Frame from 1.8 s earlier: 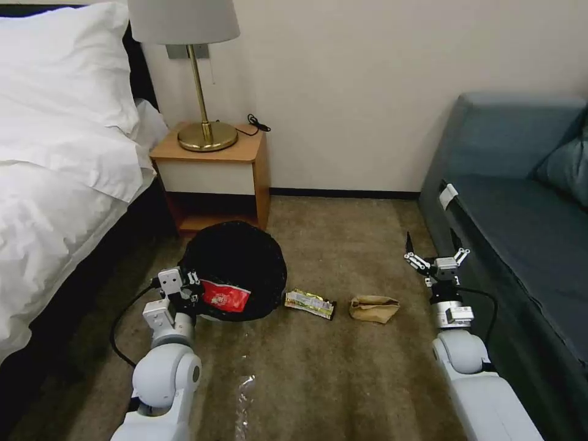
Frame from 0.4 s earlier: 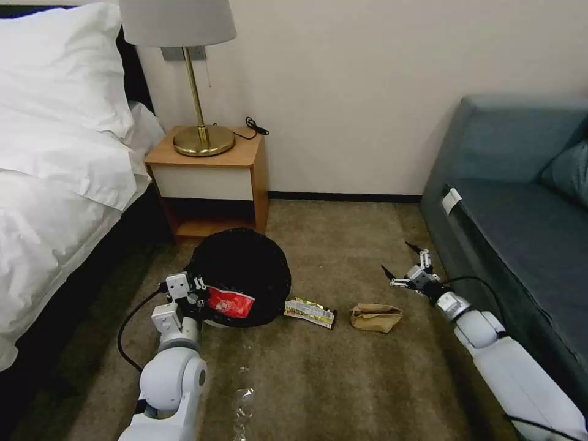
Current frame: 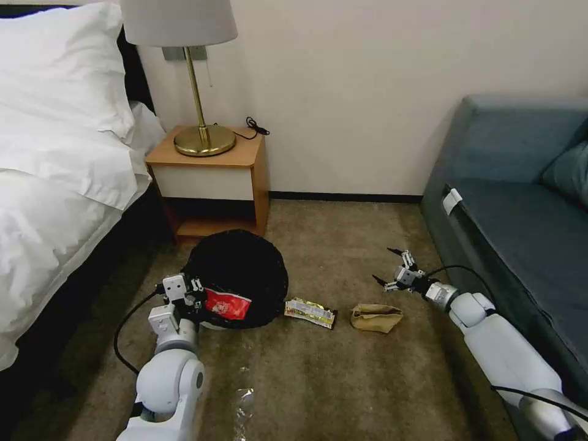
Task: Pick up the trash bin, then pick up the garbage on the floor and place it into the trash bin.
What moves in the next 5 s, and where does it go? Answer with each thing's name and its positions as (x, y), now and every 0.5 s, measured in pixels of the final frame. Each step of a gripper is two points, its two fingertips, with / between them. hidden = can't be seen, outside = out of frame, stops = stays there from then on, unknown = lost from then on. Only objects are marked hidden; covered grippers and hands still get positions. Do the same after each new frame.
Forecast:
brown paper bag: (376, 318) (376, 318) (376, 318) (375, 318) (374, 318) (372, 317) (371, 316) (371, 313) (363, 295) (346, 249) (321, 218)
robot's right gripper: (391, 248)/(375, 274) (384, 276)/(377, 306) (374, 287)/(372, 317) (364, 295)/(362, 325) (363, 297)/(359, 326) (372, 299)/(366, 327) (374, 309)/(370, 323) (374, 314)/(374, 314) (366, 301)/(366, 301) (350, 248)/(350, 248) (323, 212)/(322, 212)

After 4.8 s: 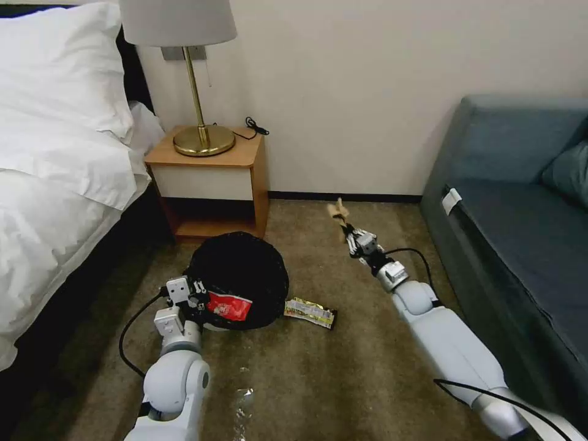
trash bin with black liner: (237, 281) (241, 279) (244, 277) (244, 277) (243, 277) (239, 276) (233, 271) (234, 267) (238, 267) stops
brown paper bag: (340, 218) (292, 218) (253, 223) (248, 246) (246, 280) (245, 300) (243, 294) (246, 290) (250, 289) stops
red snack packet: (228, 306) (231, 304) (233, 302) (233, 302) (233, 302) (229, 300) (223, 295) (225, 292) (229, 292) stops
robot's left gripper: (193, 273)/(195, 273) (197, 270)/(198, 270) (199, 270)/(201, 269) (200, 270)/(202, 269) (199, 270)/(201, 269) (196, 270)/(198, 270) (187, 265)/(189, 264) (186, 264)/(188, 264) (195, 261)/(197, 260) stops
robot's right gripper: (340, 221)/(340, 221) (285, 208)/(285, 208) (253, 229)/(253, 229) (249, 253)/(243, 258) (257, 243)/(234, 262) (283, 214)/(250, 236) (328, 219)/(301, 237) (314, 257)/(296, 280) (303, 294)/(293, 322) (308, 301)/(298, 328) (322, 300)/(310, 325)

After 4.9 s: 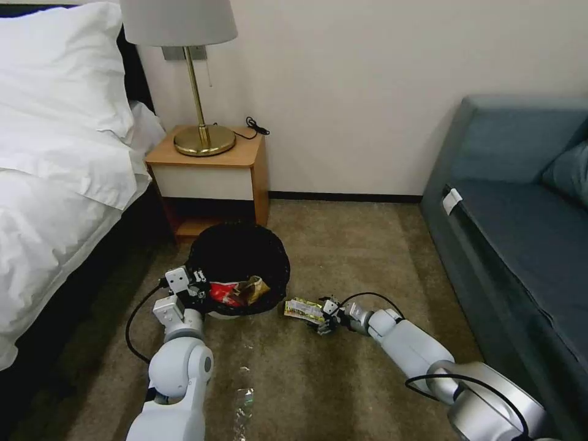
robot's right gripper: (320, 298)/(308, 323) (329, 305)/(317, 327) (325, 310)/(319, 320) (325, 315)/(325, 315) (321, 309)/(321, 309) (307, 303)/(302, 312) (307, 299)/(294, 321) (304, 297)/(290, 322) (306, 301)/(292, 324) (311, 297)/(294, 319) (305, 301)/(296, 313)

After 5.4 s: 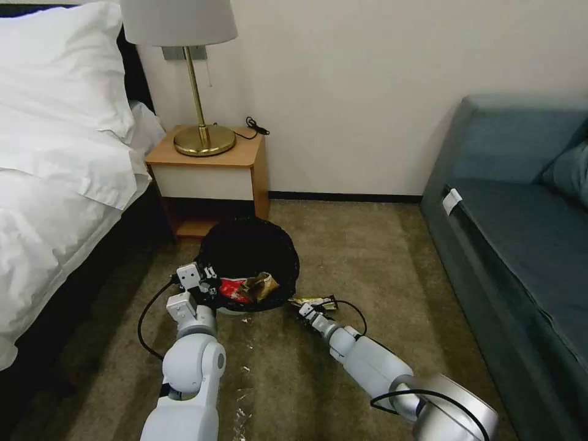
trash bin with black liner: (248, 265) (248, 267) (246, 263) (248, 262) (254, 263) (254, 266) (254, 265) (257, 263) (261, 263) (262, 263) (252, 267)
yellow snack wrapper: (312, 304) (311, 294) (323, 276) (347, 252) (365, 221) (350, 182) (298, 177) (267, 203) (256, 226) (253, 275) (249, 280)
red snack packet: (238, 289) (237, 291) (236, 287) (236, 285) (242, 287) (242, 289) (242, 289) (246, 287) (249, 287) (250, 289) (240, 291)
robot's left gripper: (204, 260)/(205, 259) (203, 262)/(205, 261) (201, 258)/(203, 257) (202, 255)/(204, 255) (210, 256)/(211, 255) (211, 258)/(212, 257) (209, 259)/(211, 258) (212, 255)/(213, 254) (218, 256)/(219, 255) (219, 257)/(221, 256) (209, 261)/(211, 260)
robot's right gripper: (304, 306)/(303, 307) (300, 298)/(300, 298) (318, 278)/(318, 279) (341, 257)/(341, 257) (364, 229)/(364, 229) (343, 173)/(343, 173) (289, 177)/(289, 177) (256, 205)/(256, 205) (252, 224)/(249, 226) (263, 217)/(236, 226) (332, 179)/(295, 184)

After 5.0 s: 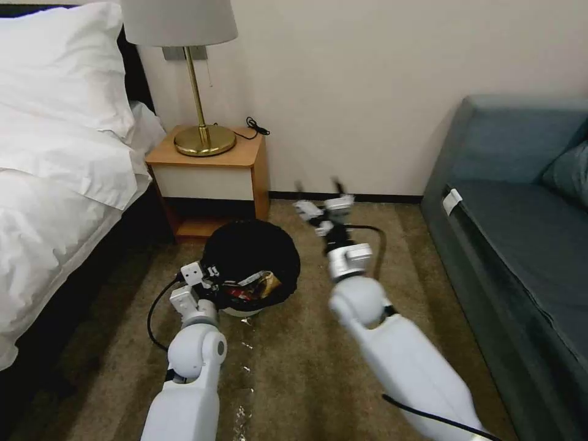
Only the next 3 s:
trash bin with black liner: (252, 267) (236, 266) stops
brown paper bag: (263, 285) (252, 273) (248, 265) (250, 256) stops
yellow snack wrapper: (249, 280) (237, 277) (237, 274) (238, 266) stops
robot's left gripper: (209, 261)/(211, 260) (196, 266)/(198, 265) (199, 265)/(200, 264) (191, 266)/(203, 255) (173, 258)/(201, 239) (167, 223)/(206, 223) (179, 218)/(218, 219)
robot's right gripper: (332, 179)/(295, 184) (423, 194)/(387, 193) (426, 206)/(390, 205) (423, 210)/(389, 211) (431, 210)/(396, 210) (465, 234)/(420, 229) (470, 245)/(425, 239)

